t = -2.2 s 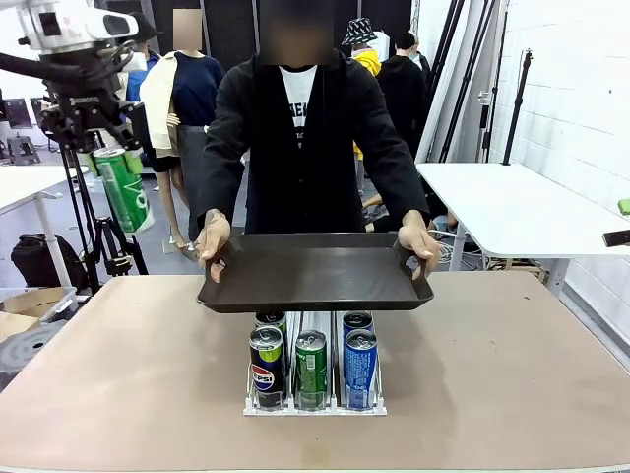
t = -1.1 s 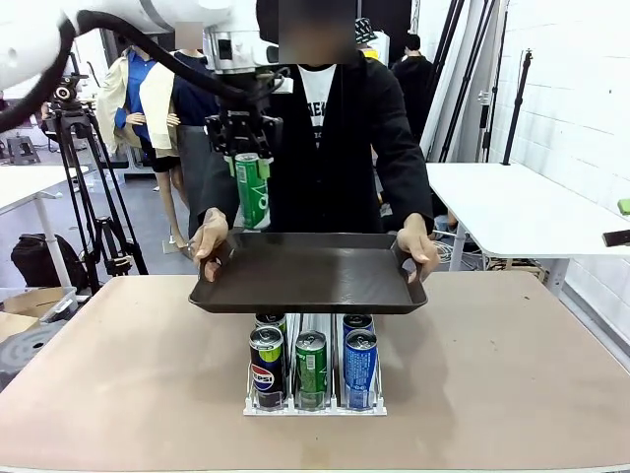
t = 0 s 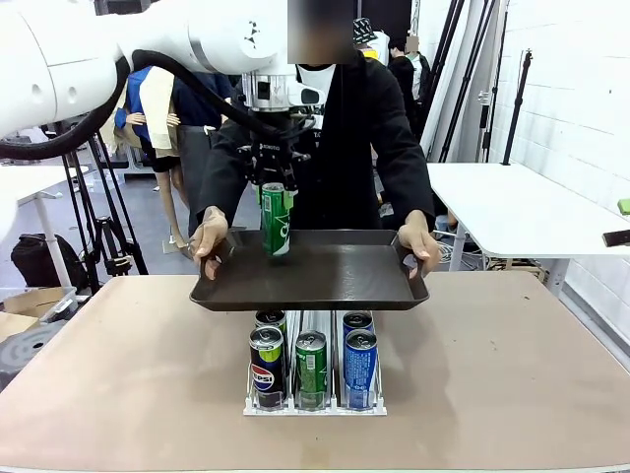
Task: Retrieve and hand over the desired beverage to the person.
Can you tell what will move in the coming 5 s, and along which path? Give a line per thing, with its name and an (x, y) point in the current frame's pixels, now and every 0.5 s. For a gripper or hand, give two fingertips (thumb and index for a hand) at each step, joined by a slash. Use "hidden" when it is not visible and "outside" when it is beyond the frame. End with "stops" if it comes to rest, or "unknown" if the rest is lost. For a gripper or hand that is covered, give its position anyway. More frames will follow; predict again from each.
green soda can: (276, 220) (279, 228) (275, 226) (274, 225) (273, 225) (274, 224) (276, 225) (276, 225) (276, 225) (277, 213) (281, 197)
dark brown serving tray: (310, 270) (311, 268) (311, 267) (311, 266) (311, 265) (312, 264) (314, 265) (314, 265) (314, 265) (314, 252) (314, 232)
hand on the left: (199, 254)/(212, 277) (200, 252)/(213, 276) (199, 250)/(213, 274) (199, 250)/(213, 273) (199, 249)/(213, 272) (200, 249)/(214, 272) (202, 249)/(216, 273) (202, 249)/(216, 273) (202, 249)/(216, 273) (204, 237)/(217, 260) (215, 218)/(226, 238)
hand on the right: (426, 256)/(411, 277) (428, 255)/(412, 276) (428, 254)/(412, 275) (428, 253)/(412, 274) (428, 252)/(412, 273) (428, 252)/(412, 272) (429, 252)/(413, 273) (429, 253)/(413, 274) (429, 253)/(413, 274) (426, 241)/(411, 260) (416, 221)/(405, 240)
robot's left gripper: (287, 210)/(263, 205) (290, 218)/(267, 212) (285, 216)/(262, 210) (291, 199)/(256, 192) (294, 187)/(256, 180) (294, 188)/(256, 181) (294, 188)/(256, 181) (294, 188)/(256, 181) (294, 187)/(255, 180) (249, 144)/(209, 145) (186, 128)/(149, 147)

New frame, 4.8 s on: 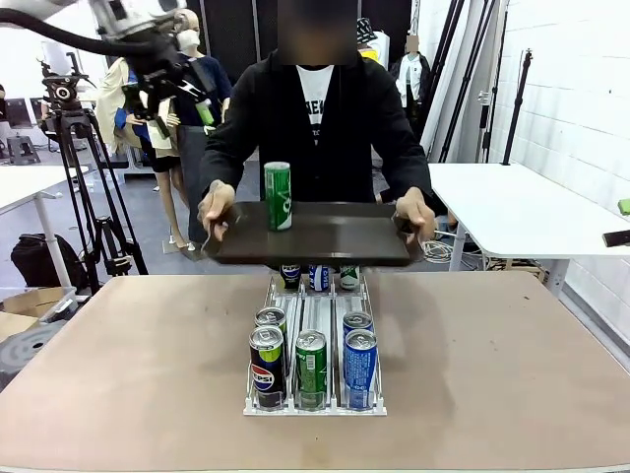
green soda can: (279, 196) (285, 199) (292, 201) (298, 205) (298, 211) stops
black Pepsi can: (289, 263) (289, 263) (289, 263) (289, 263) (289, 263) (289, 263) (289, 263) (287, 254) (283, 224) (281, 185) (278, 153)
hand on the left: (207, 219)/(219, 239) (227, 217)/(235, 236) (248, 215)/(250, 232) (264, 215)/(262, 231) (261, 219)/(250, 239) (279, 228)/(260, 256) (294, 236)/(275, 267) (295, 232)/(276, 261) (293, 209)/(273, 234) (293, 174)/(270, 193) (292, 147)/(267, 161)
hand on the right: (422, 222)/(408, 241) (406, 219)/(400, 237) (391, 216)/(391, 232) (378, 218)/(383, 232) (378, 229)/(381, 240) (377, 232)/(381, 243) stops
robot's left gripper: (208, 125)/(169, 138) (154, 160)/(122, 185) (113, 185)/(98, 220) (75, 192)/(70, 232) (71, 205)/(71, 245) stops

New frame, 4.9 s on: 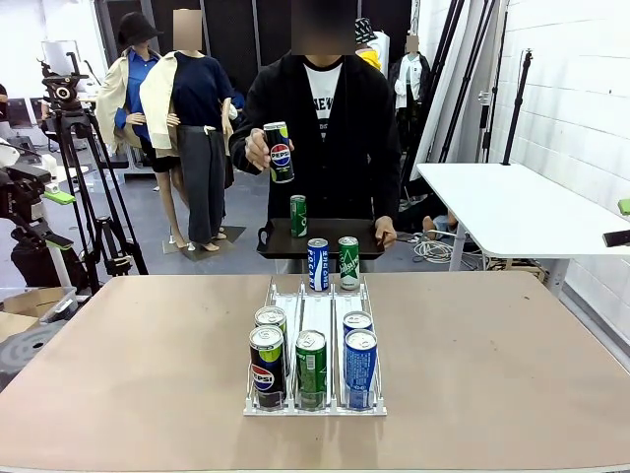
black Pepsi can: (279, 153) (277, 156) (275, 158) (276, 179) (282, 228) (286, 257) (288, 263) stops
hand on the left: (292, 147)/(268, 161) (290, 150)/(266, 164) (289, 152)/(264, 166) (290, 171)/(266, 186) (294, 214)/(271, 235) (296, 237)/(272, 263) (289, 239)/(269, 263) (255, 231)/(262, 242) stops
robot's left gripper: (70, 205)/(70, 245) (70, 205)/(70, 245) (70, 205)/(70, 245) (70, 205)/(70, 245) (70, 205)/(70, 245) (70, 205)/(70, 245) (67, 205)/(66, 246) (54, 198)/(57, 240) (48, 200)/(55, 242) stops

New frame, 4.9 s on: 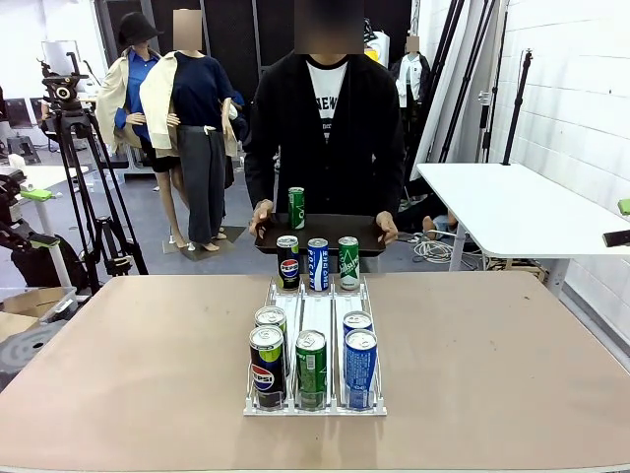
robot's left gripper: (49, 201)/(56, 243) (56, 190)/(64, 233) (99, 191)/(98, 231) (138, 207)/(126, 241) (188, 221)/(163, 248) (221, 227)/(189, 247) (250, 250)/(215, 260) (270, 289)/(232, 288) (283, 307)/(243, 301) (288, 319)/(246, 305) (290, 334)/(247, 318)

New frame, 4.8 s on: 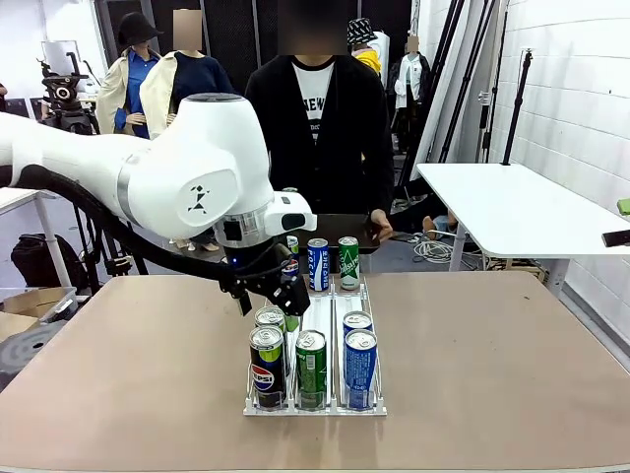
robot's left gripper: (291, 327)/(249, 311) (288, 333)/(244, 318) (284, 333)/(240, 320) (282, 340)/(238, 327) (284, 346)/(240, 333) (286, 348)/(243, 336) (284, 351)/(241, 339) (286, 351)/(243, 339) (280, 358)/(247, 348) stops

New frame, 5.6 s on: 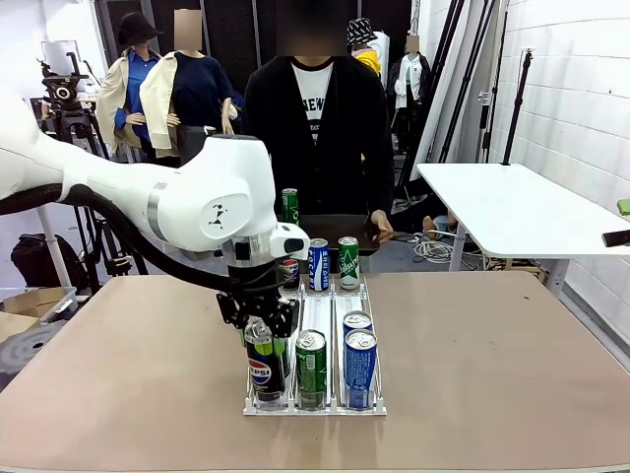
green soda can: (291, 209) (291, 209) (291, 209) (291, 209) (291, 209) (291, 208) (292, 207) (293, 203) (293, 181) (288, 173) (279, 185)
dark brown serving tray: (316, 235) (316, 235) (316, 235) (316, 235) (316, 235) (316, 233) (316, 233) (316, 228) (317, 207) (315, 206) (310, 223)
black Pepsi can: (264, 361) (252, 315) (239, 272) (195, 245) (119, 216) (93, 214) (80, 215) stops
black Pepsi can: (273, 345) (276, 346) (269, 367) stops
hand on the left: (247, 230)/(257, 237) (247, 230)/(257, 237) (247, 231)/(257, 238) (246, 232)/(256, 239) (246, 232)/(256, 239) (247, 230)/(257, 238) (248, 228)/(258, 236) (248, 223)/(257, 231) (245, 200)/(255, 210) (230, 196)/(242, 208) (210, 213)/(224, 226)
hand on the right: (383, 229)/(375, 240) (384, 229)/(376, 240) (384, 229)/(376, 240) (384, 229)/(376, 240) (384, 229)/(376, 240) (384, 227)/(376, 239) (384, 227)/(376, 237) (385, 222)/(377, 234) (388, 201)/(382, 214) (397, 194)/(390, 213) (406, 205)/(398, 230)
robot's left gripper: (278, 352)/(249, 344) (267, 308)/(236, 301) (256, 266)/(224, 259) (219, 232)/(186, 228) (142, 203)/(106, 201) (90, 191)/(54, 192) (92, 200)/(58, 201) stops

